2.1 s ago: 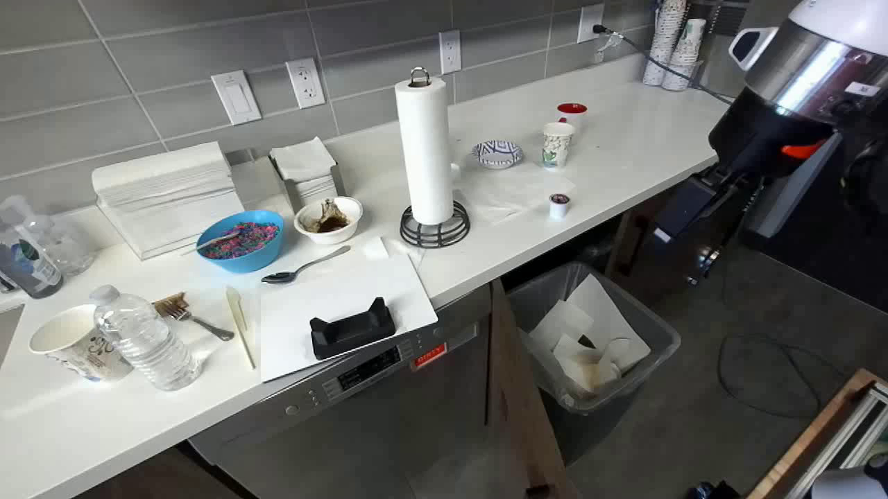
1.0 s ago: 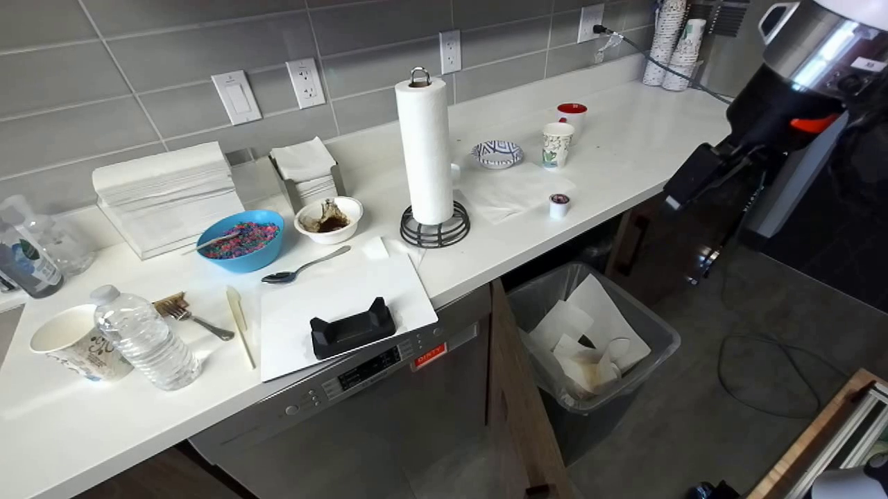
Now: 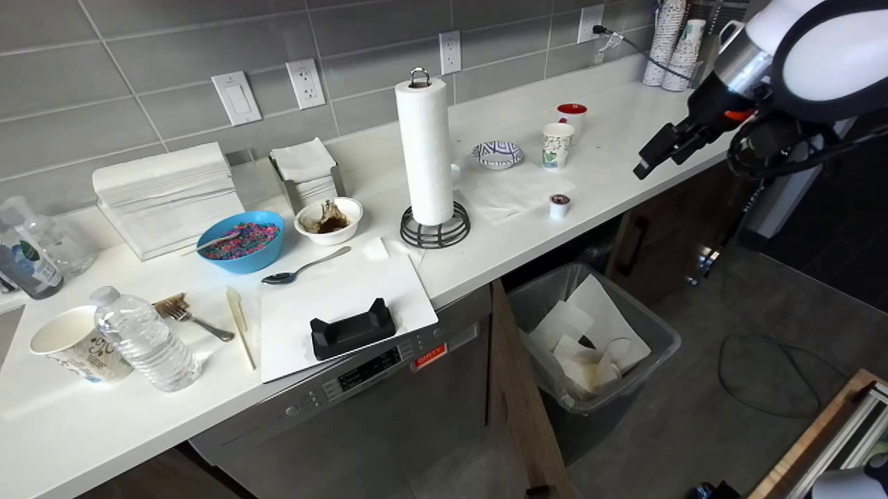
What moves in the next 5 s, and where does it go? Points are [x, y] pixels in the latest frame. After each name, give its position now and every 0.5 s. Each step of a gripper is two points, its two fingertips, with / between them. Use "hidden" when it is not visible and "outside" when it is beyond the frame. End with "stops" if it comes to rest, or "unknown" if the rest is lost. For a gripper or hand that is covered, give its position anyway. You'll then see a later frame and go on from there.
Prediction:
gripper: [673, 161]/[639, 175] [637, 177]/[609, 193] [627, 195]/[599, 211] [612, 202]/[587, 219] [601, 213]/[580, 230] [600, 213]/[579, 230] [594, 208]/[576, 226] [587, 202]/[571, 220] [574, 204]/[560, 221] [567, 202]/[555, 219] [559, 207]/[552, 218]

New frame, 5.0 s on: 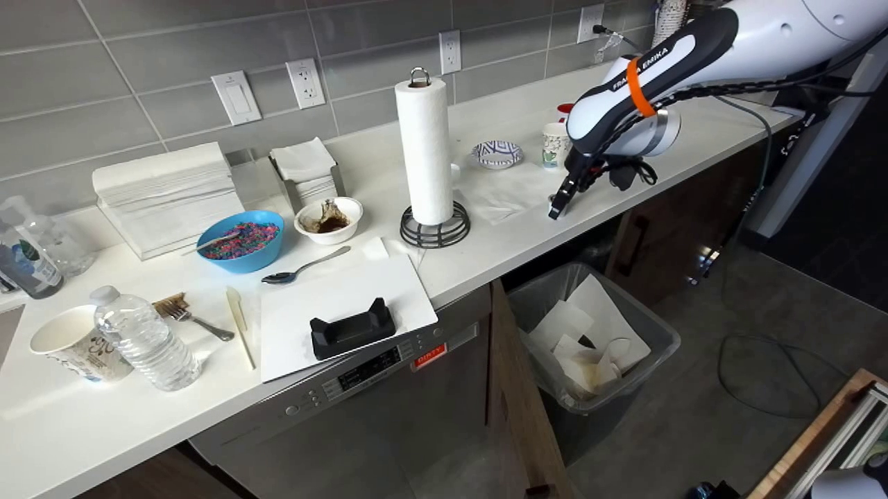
small white coffee pod: [559, 205] [559, 205] [559, 205] [560, 201] [558, 174] [552, 158] [541, 157] [538, 172] [533, 187] stops
gripper: [559, 207]/[552, 218] [562, 203]/[552, 218] [559, 210]/[554, 218] [560, 209]/[555, 217] [560, 178]/[556, 186] [560, 152]/[557, 161] [546, 157]/[543, 166] [541, 175]/[537, 182] [533, 191]/[530, 199] [534, 189]/[529, 202] [534, 179]/[527, 200]

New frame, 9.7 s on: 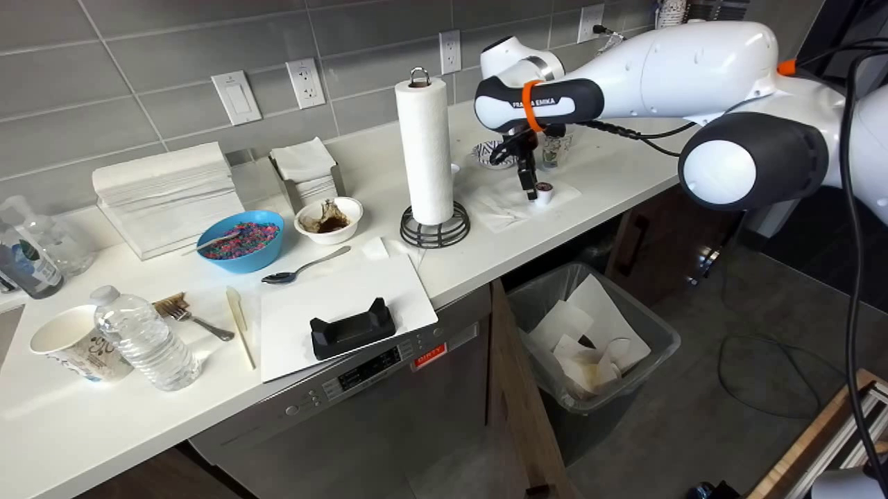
gripper: [534, 185]/[534, 197] [539, 186]/[539, 197] [542, 186]/[542, 197] [544, 194]/[544, 198] [544, 190]/[544, 199] [545, 182]/[544, 200] [549, 184]/[548, 200] [556, 186]/[554, 202] stops

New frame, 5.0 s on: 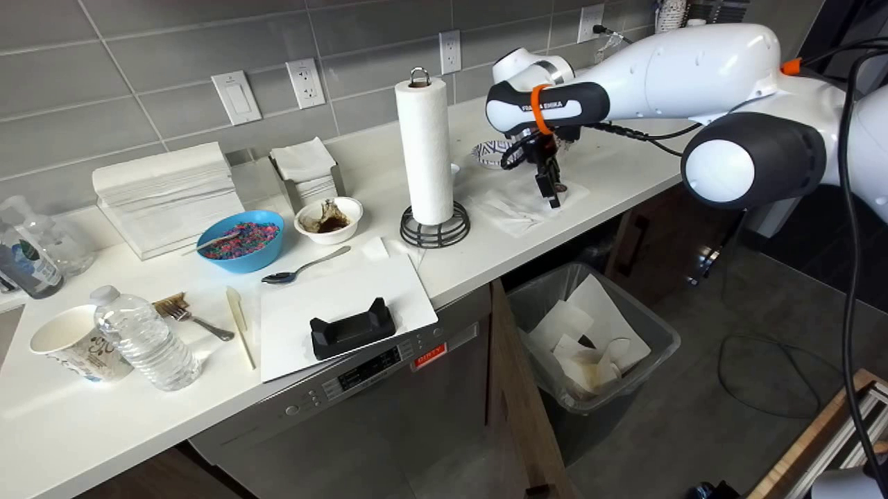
small white coffee pod: [558, 197] [558, 197] [558, 197] [556, 194] [547, 185] [532, 174] [516, 163] [505, 158] [505, 161] [506, 158] [509, 152]
gripper: [559, 192]/[557, 206] [559, 193]/[557, 206] [559, 196]/[557, 206] [559, 197]/[557, 205] [551, 188]/[549, 195] [529, 174]/[528, 182] [507, 158]/[505, 166] [500, 155]/[497, 165] stops

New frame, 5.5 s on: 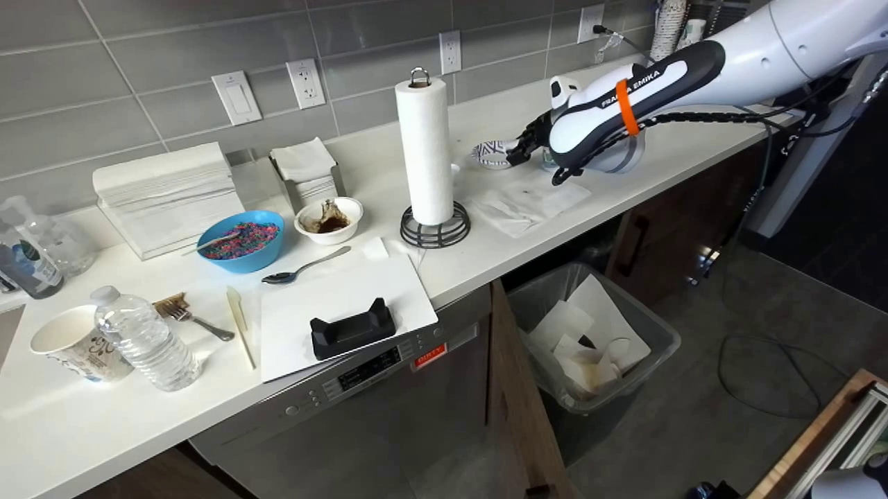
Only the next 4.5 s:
small white coffee pod: [512, 147] [516, 143] [520, 139] [530, 139] [530, 137] [530, 137] [530, 136] [525, 125] [521, 114] [525, 110]
gripper: [510, 147]/[505, 156] [515, 139]/[508, 148] [516, 138]/[509, 148] [526, 136]/[518, 147] [526, 135]/[518, 147] [526, 134]/[519, 146] [526, 133]/[518, 144] [516, 114]/[507, 125] [514, 109]/[505, 119] [520, 108]/[510, 118]

